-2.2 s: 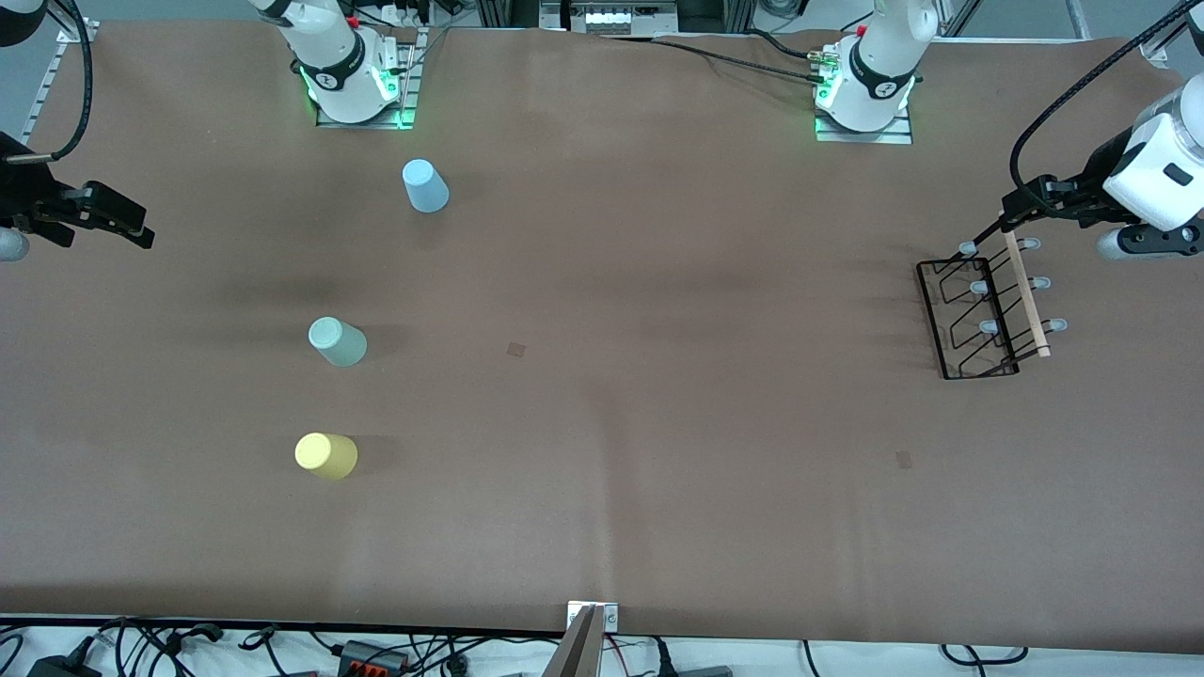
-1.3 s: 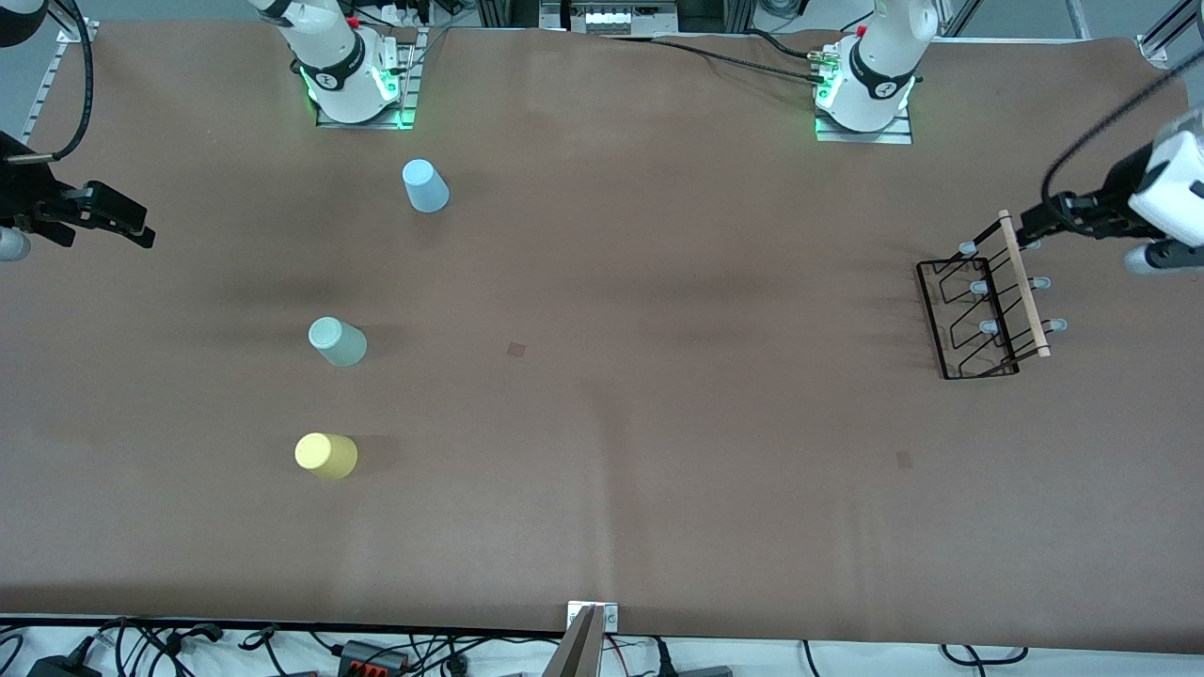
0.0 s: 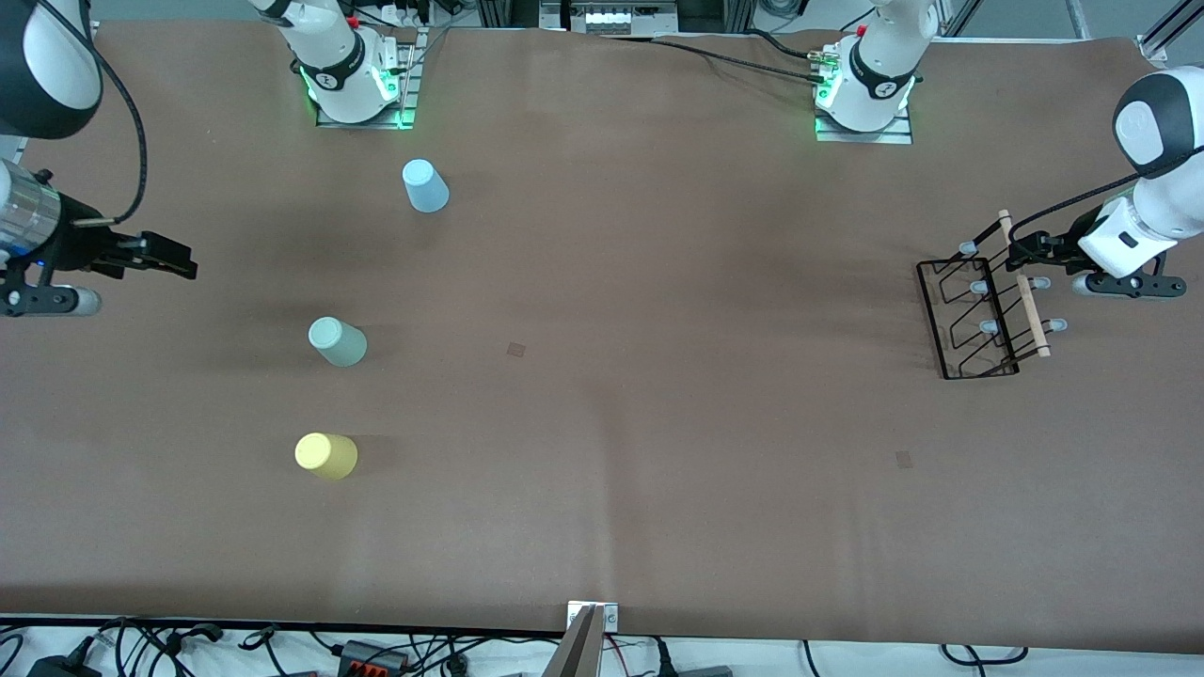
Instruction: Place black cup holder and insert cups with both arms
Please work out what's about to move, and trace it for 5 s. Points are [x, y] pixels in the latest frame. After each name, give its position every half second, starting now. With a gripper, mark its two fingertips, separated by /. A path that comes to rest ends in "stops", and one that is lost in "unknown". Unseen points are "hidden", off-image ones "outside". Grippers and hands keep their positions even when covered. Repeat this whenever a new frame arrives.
black wire cup holder with wooden handle: [986, 307] [986, 306] [986, 306] [986, 304] [965, 286] [861, 279] [757, 271] [671, 264] [625, 257] [615, 259] [607, 261]
robot's left gripper: [1006, 270]/[1061, 274] [996, 277]/[1043, 280] [1001, 279]/[1028, 281] [1009, 280]/[1017, 280] [1009, 265]/[1018, 266] [936, 257]/[945, 258] [774, 241]/[784, 241] [666, 244]/[675, 244] [617, 228]/[626, 228] [600, 232]/[610, 233] [594, 237]/[603, 237]
robot's right gripper: [125, 272]/[192, 273] [156, 282]/[220, 280] [166, 291]/[230, 288] [185, 297]/[246, 294] [189, 303]/[250, 300] [199, 305]/[260, 301] [235, 330]/[293, 325] [261, 344]/[316, 338] [273, 346]/[326, 342] [288, 340]/[340, 342] [295, 338]/[345, 341]

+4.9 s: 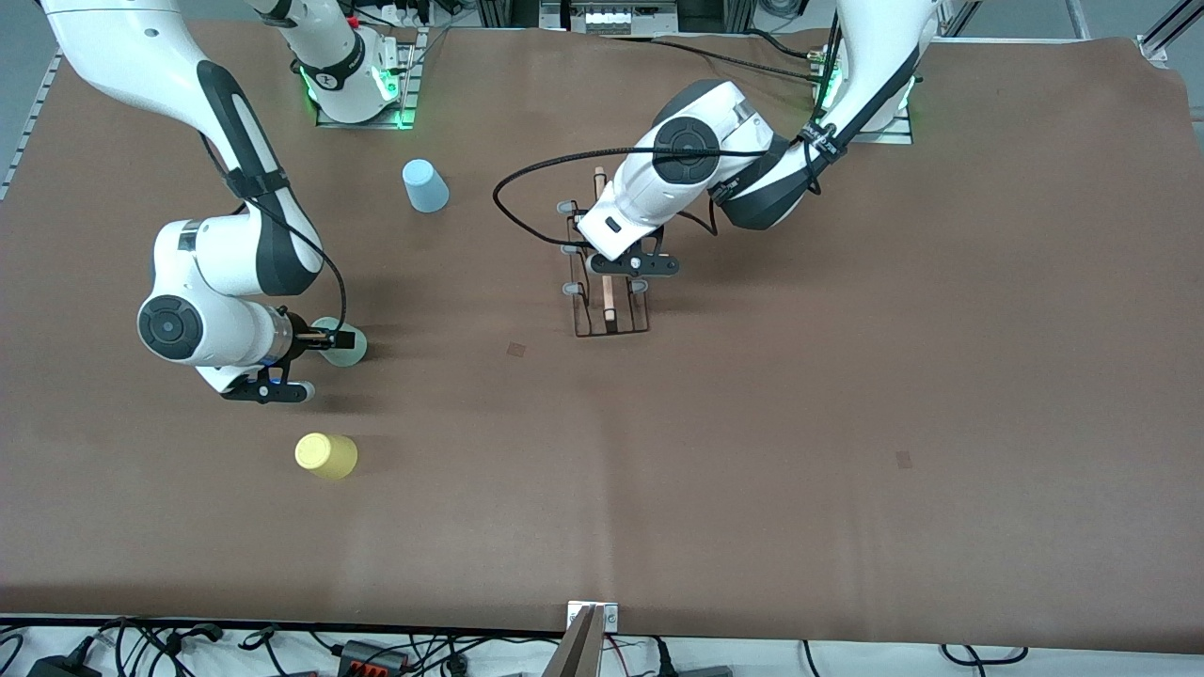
mint green cup: [337, 340] [337, 340] [337, 340] [337, 342] [329, 349] [348, 341] [432, 290] [522, 225] [556, 196] stops
robot's left gripper: [594, 236]/[603, 236] [593, 237]/[602, 237] [590, 234]/[600, 234] [580, 232]/[612, 234] [606, 235]/[660, 233] [730, 244]/[792, 239] [885, 235]/[955, 229] [933, 241]/[1008, 229] [953, 230]/[1026, 219] stops
robot's right gripper: [293, 339]/[344, 341] [299, 337]/[349, 339] [301, 337]/[350, 339] [310, 337]/[345, 338] [304, 347]/[339, 349] [299, 341]/[340, 339] [413, 288]/[451, 275] [488, 237]/[526, 222] [516, 209]/[552, 193] [520, 200]/[554, 185] [529, 202]/[563, 186]

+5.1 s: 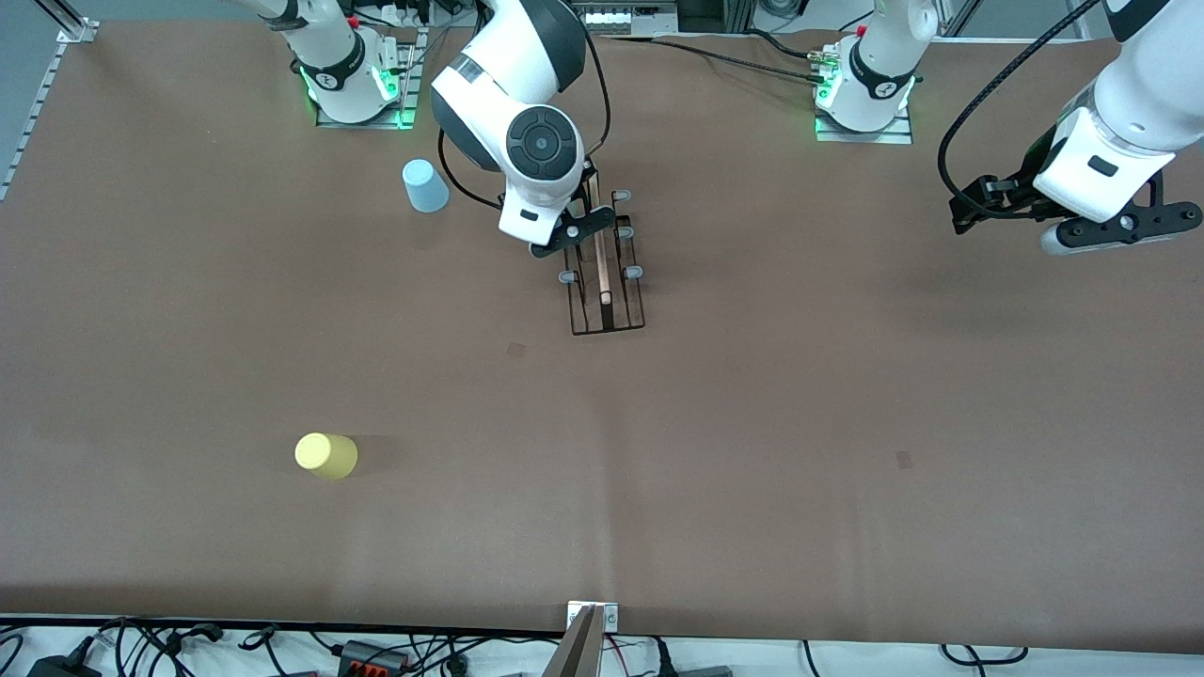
robot's right gripper: [529, 203]/[563, 187] [533, 203]/[566, 187] [536, 206]/[569, 190] [541, 212]/[573, 196] [543, 211]/[575, 196] [537, 217]/[581, 196] [509, 214]/[564, 192] [369, 301]/[434, 294] [279, 402]/[339, 408] [275, 451]/[328, 460] [281, 458]/[333, 463]

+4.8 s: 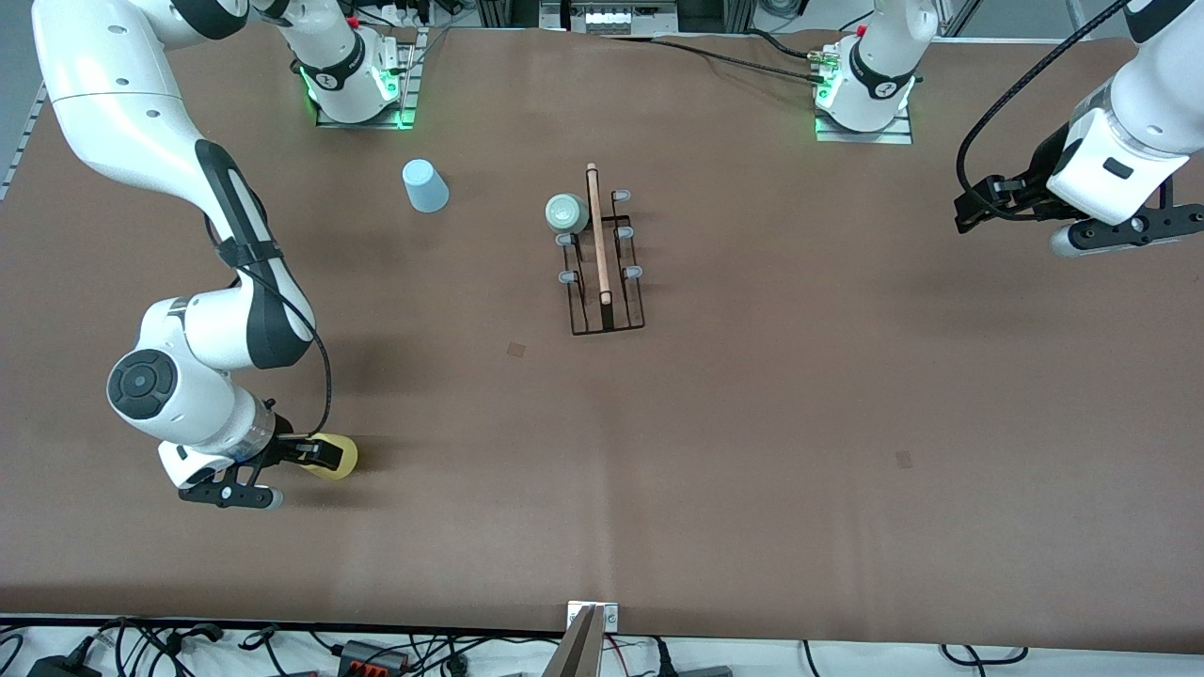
yellow cup: [325, 455] [325, 455] [325, 455] [345, 440] [379, 415] [414, 389] [518, 327] [577, 289] stops
robot's right gripper: [278, 458]/[331, 464] [283, 457]/[334, 463] [287, 454]/[338, 460] [297, 456]/[334, 459] [307, 445]/[343, 447] [358, 402]/[398, 402] [496, 328]/[537, 329] [557, 279]/[597, 277] [552, 277]/[591, 275] [554, 284]/[593, 282] [558, 288]/[596, 286]

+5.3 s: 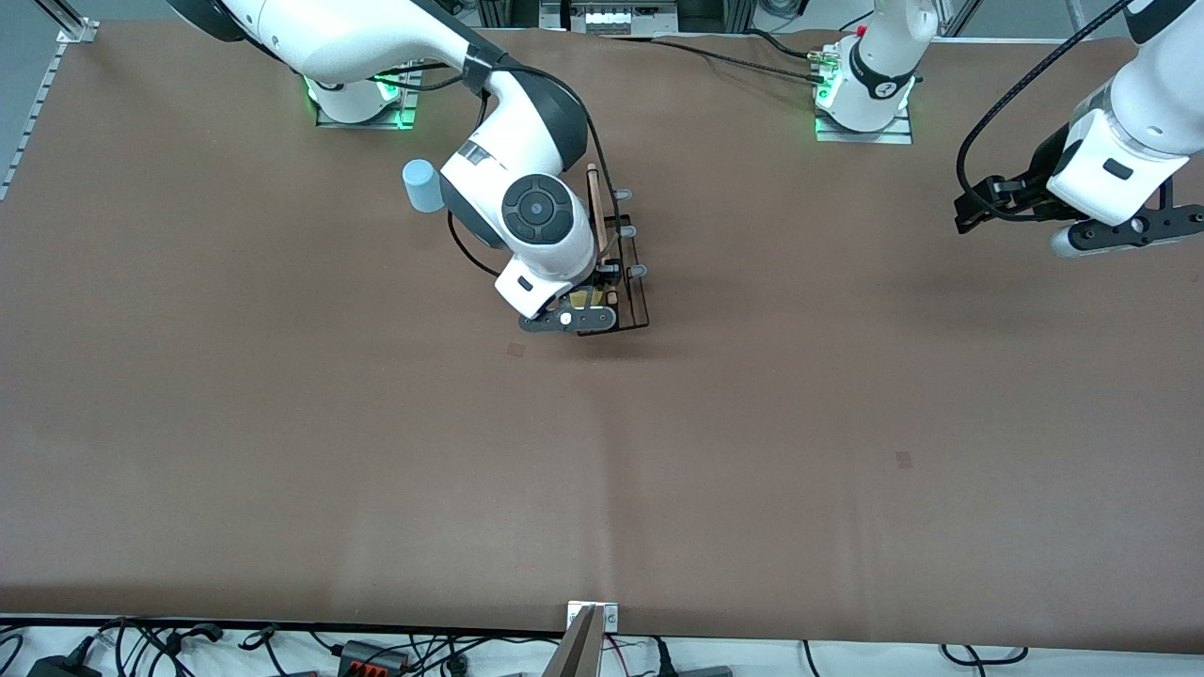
robot's right gripper: [558, 288]/[596, 286] [558, 288]/[596, 287] [560, 289]/[597, 287] [548, 292]/[602, 290] [541, 296]/[598, 293] [468, 323]/[531, 326] [344, 357]/[410, 366] [254, 376]/[322, 383] [183, 370]/[249, 381] [99, 356]/[172, 366] [43, 338]/[120, 345]

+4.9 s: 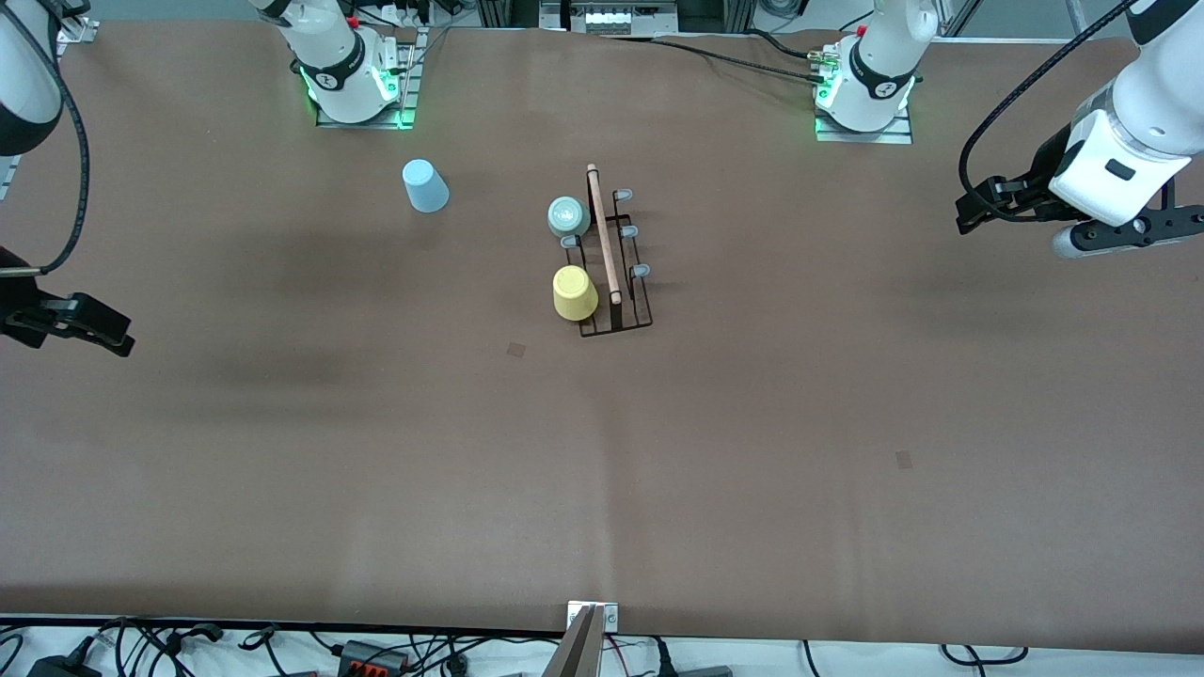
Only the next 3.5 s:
robot's right gripper: [46, 341]/[126, 349] [30, 316]/[106, 321] [66, 291]/[139, 294] [76, 258]/[149, 261] stops

